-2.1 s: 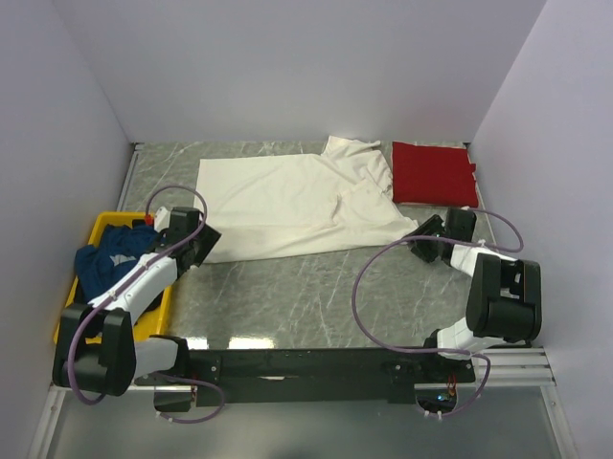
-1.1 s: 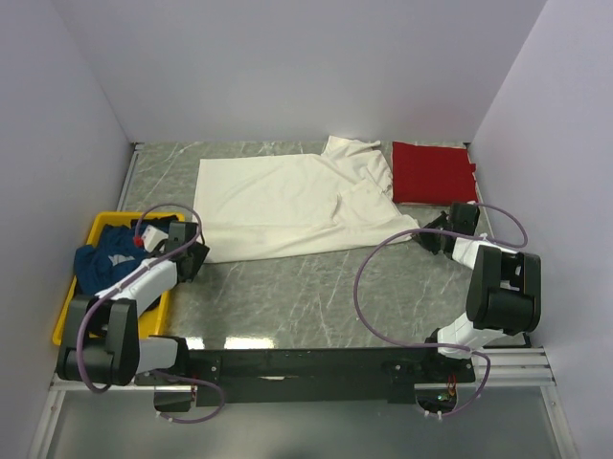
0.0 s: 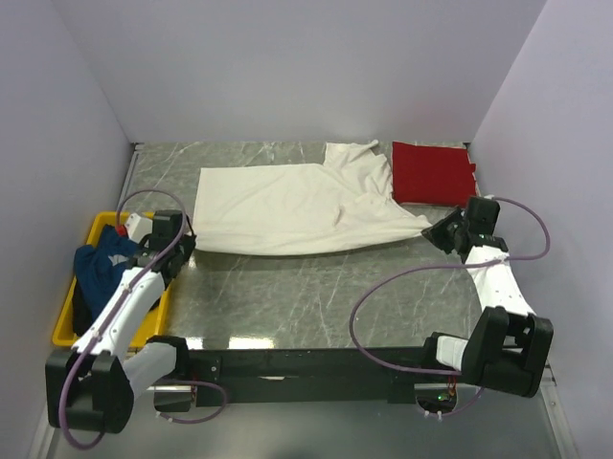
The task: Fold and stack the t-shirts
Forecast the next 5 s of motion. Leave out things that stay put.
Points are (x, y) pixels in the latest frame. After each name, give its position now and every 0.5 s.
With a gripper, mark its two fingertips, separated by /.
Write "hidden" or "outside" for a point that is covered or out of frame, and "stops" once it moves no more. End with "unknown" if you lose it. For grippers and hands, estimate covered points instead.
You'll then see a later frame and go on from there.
white t-shirt: (305, 206) (307, 219) (310, 232) (312, 244) stops
robot's left gripper: (188, 242)/(188, 242) (188, 279)/(188, 279) (185, 295)/(192, 271) (193, 247)/(208, 227) (210, 199)/(224, 184) (211, 200)/(225, 186) (205, 195)/(219, 181) (205, 193)/(217, 181) (207, 191)/(216, 182) (209, 193)/(212, 189) (207, 195)/(207, 195)
robot's right gripper: (424, 232)/(425, 232) (438, 273)/(439, 273) (431, 275)/(443, 297) (399, 223)/(415, 236) (391, 178)/(405, 188) (414, 183)/(424, 194) (434, 179)/(442, 191) (432, 174)/(441, 185) (405, 141)/(416, 151) (379, 153)/(392, 159) (381, 161)/(394, 166)

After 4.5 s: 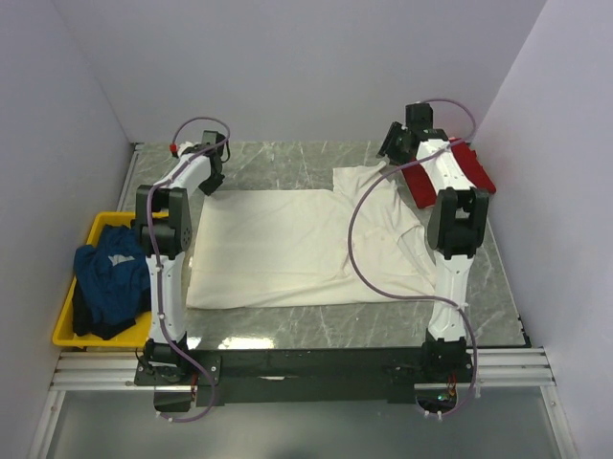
white t-shirt: (312, 245) (311, 245) (310, 246) (310, 246) (310, 246) (310, 240) (309, 231) (308, 234) (309, 244) (309, 249) (312, 251)
robot's left gripper: (209, 193)/(212, 190) (207, 195)/(207, 195) (205, 196)/(205, 196) (205, 196)/(205, 196) (206, 196)/(206, 196) (204, 190)/(204, 190) (198, 181)/(198, 181) (198, 184)/(198, 184) (196, 203)/(196, 203) (194, 213)/(194, 213) (194, 218)/(194, 218)
robot's right gripper: (378, 155)/(391, 161) (380, 161)/(394, 166) (372, 166)/(383, 172) (376, 162)/(382, 166) (377, 161)/(377, 161) (385, 148)/(385, 148) (387, 141)/(387, 141) (393, 169)/(393, 169) (398, 195)/(398, 195) (404, 206)/(404, 206) (406, 218)/(406, 218)

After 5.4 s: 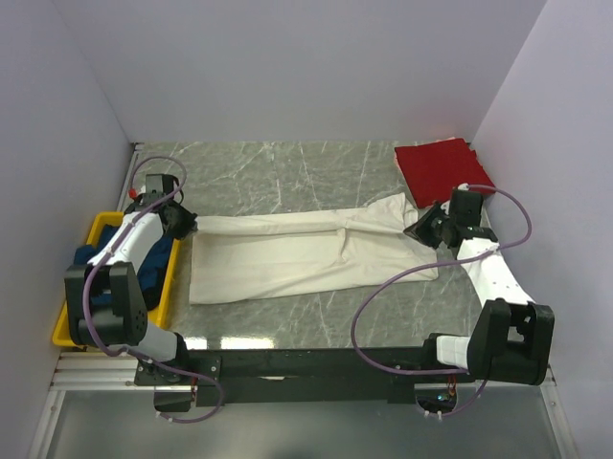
robot's left gripper: (195, 228)/(195, 228) (193, 227)/(193, 227) (193, 254)/(203, 238) (193, 246)/(202, 232) (193, 240)/(202, 227) (200, 239)/(209, 227) (204, 238)/(213, 227) stops
robot's right gripper: (406, 230)/(406, 230) (406, 232)/(406, 232) (395, 255)/(400, 260) (353, 243)/(355, 244) (338, 240)/(339, 240) (329, 242)/(329, 242) (349, 229)/(350, 229) (350, 239)/(351, 239) (346, 235)/(347, 235) (338, 235)/(339, 236) (331, 239)/(332, 239)

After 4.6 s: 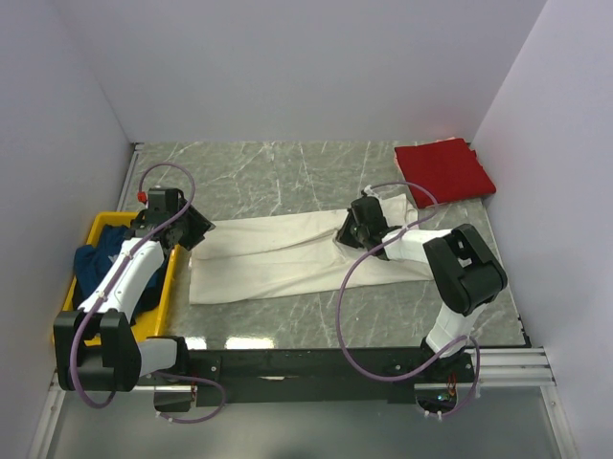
robot's left gripper: (204, 236)/(213, 226) (207, 237)/(216, 226) (208, 236)/(217, 225) (199, 246)/(209, 232) (198, 257)/(207, 242) (197, 263)/(205, 249) (199, 258)/(200, 255) (196, 249)/(196, 249) (192, 240)/(192, 240) (194, 260)/(196, 256) (190, 239)/(203, 222)
robot's right gripper: (337, 236)/(337, 236) (331, 238)/(332, 238) (325, 234)/(331, 236) (329, 229)/(339, 231) (327, 223)/(339, 226) (327, 226)/(340, 229) (328, 229)/(341, 232) (336, 232)/(337, 233) (338, 238)/(338, 238) (333, 248)/(340, 250) (384, 199)/(393, 206)

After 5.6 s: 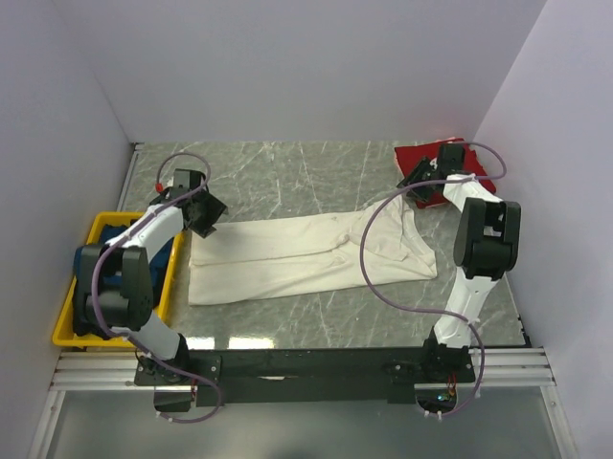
robot's right gripper: (398, 185)/(407, 193) (395, 195)/(396, 196) (415, 192)/(416, 192) (411, 209)/(419, 215) (397, 194)/(408, 201) (369, 223)/(384, 228) (367, 229)/(379, 233) (364, 236)/(376, 239) (365, 246)/(366, 246) (361, 250)/(361, 250) (354, 269)/(364, 269)

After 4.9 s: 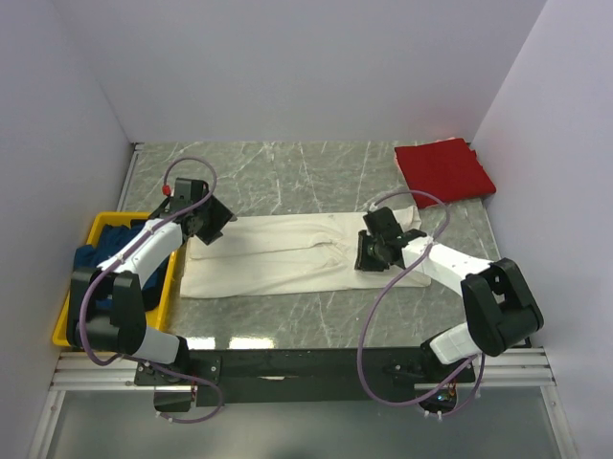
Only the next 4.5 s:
robot's left gripper: (223, 233)/(235, 218) (223, 234)/(236, 219) (223, 233)/(235, 218) (223, 233)/(236, 218) (223, 233)/(236, 218) (223, 233)/(236, 218) (224, 234)/(236, 220) (234, 249)/(248, 236) (237, 268)/(252, 261) (245, 276)/(258, 269)
robot's right gripper: (355, 267)/(363, 268) (373, 250)/(382, 252) (383, 276)/(387, 277) (376, 253)/(379, 254) (343, 264)/(347, 265) (357, 253)/(364, 255) (373, 269)/(379, 271) (368, 242)/(379, 248) (356, 240)/(367, 245) (340, 218)/(351, 222)

